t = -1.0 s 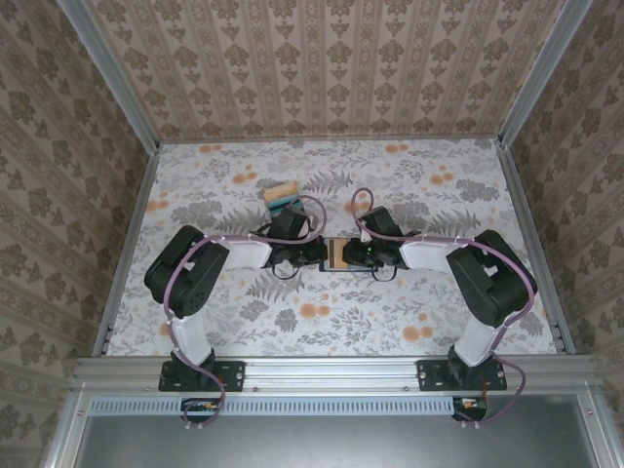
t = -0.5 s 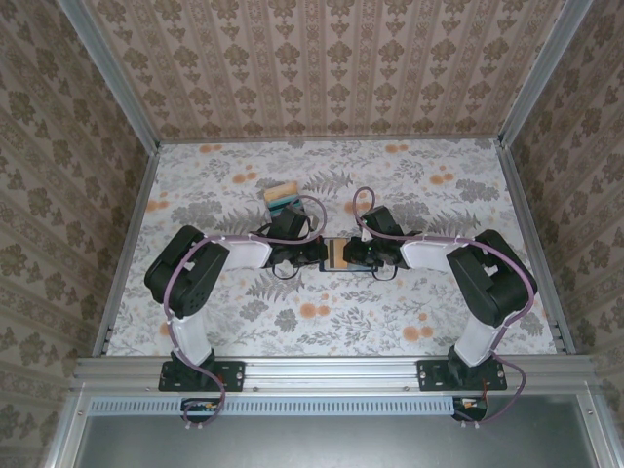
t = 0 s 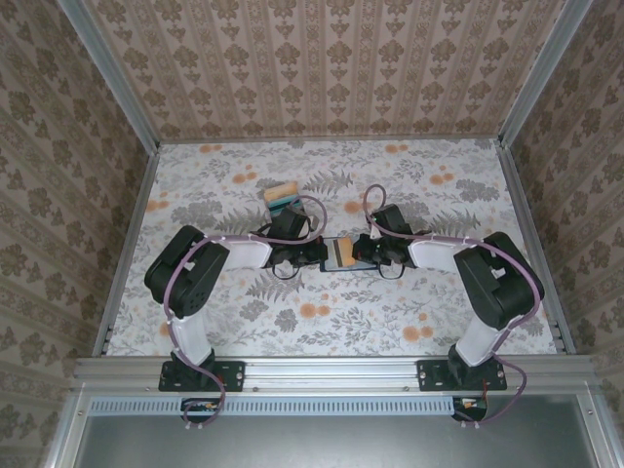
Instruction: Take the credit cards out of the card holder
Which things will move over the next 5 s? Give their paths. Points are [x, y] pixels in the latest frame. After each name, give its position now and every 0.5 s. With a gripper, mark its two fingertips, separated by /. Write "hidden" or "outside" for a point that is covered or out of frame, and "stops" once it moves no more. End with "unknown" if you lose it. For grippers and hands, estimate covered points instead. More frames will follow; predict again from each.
orange card with black stripe: [343, 253] [343, 253] [349, 251] [362, 242] [359, 234] [351, 228] [349, 227] [348, 230] hidden hidden hidden
robot's left gripper: [326, 256]/[326, 256] [327, 257]/[327, 257] [327, 257]/[327, 257] [325, 257]/[328, 256] [322, 230]/[333, 227] [336, 228]/[341, 227] [340, 226]/[341, 226] [339, 228]/[339, 228] [299, 215]/[300, 215] [278, 190]/[278, 190] [282, 189]/[282, 189]
robot's right gripper: [354, 253]/[354, 253] [349, 253]/[354, 255] [355, 252]/[356, 252] [369, 245]/[369, 245] [367, 235]/[368, 235] [359, 230]/[359, 230] [357, 229]/[357, 230] [350, 232]/[366, 238] [359, 235]/[380, 239] stops

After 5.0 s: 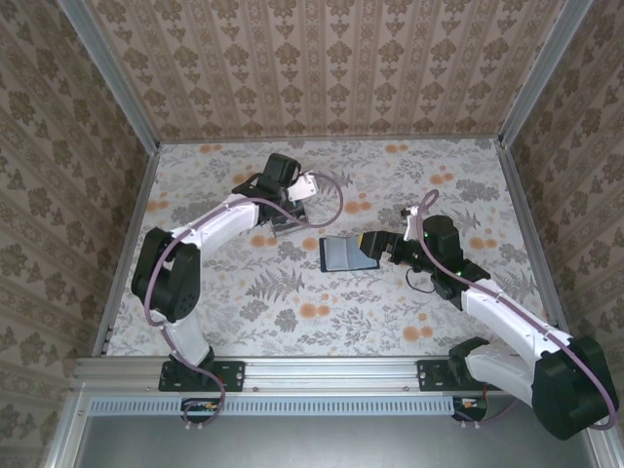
robot's left gripper: [282, 189]/[282, 190] [278, 186]/[278, 186] [283, 186]/[283, 186] [284, 195]/[284, 195] [280, 191]/[282, 198] [272, 185]/[276, 192] [264, 170]/[273, 180] [222, 204]/[259, 212] [183, 232]/[221, 225] [161, 235]/[195, 226] [180, 234]/[213, 229]
robot's right gripper: [359, 238]/[381, 241] [359, 238]/[381, 241] [359, 238]/[381, 241] [359, 239]/[381, 242] [358, 240]/[381, 243] [358, 240]/[380, 243] [359, 240]/[382, 243] [364, 241]/[390, 244] [396, 226]/[430, 231] [419, 215]/[455, 217] [424, 220]/[458, 222]

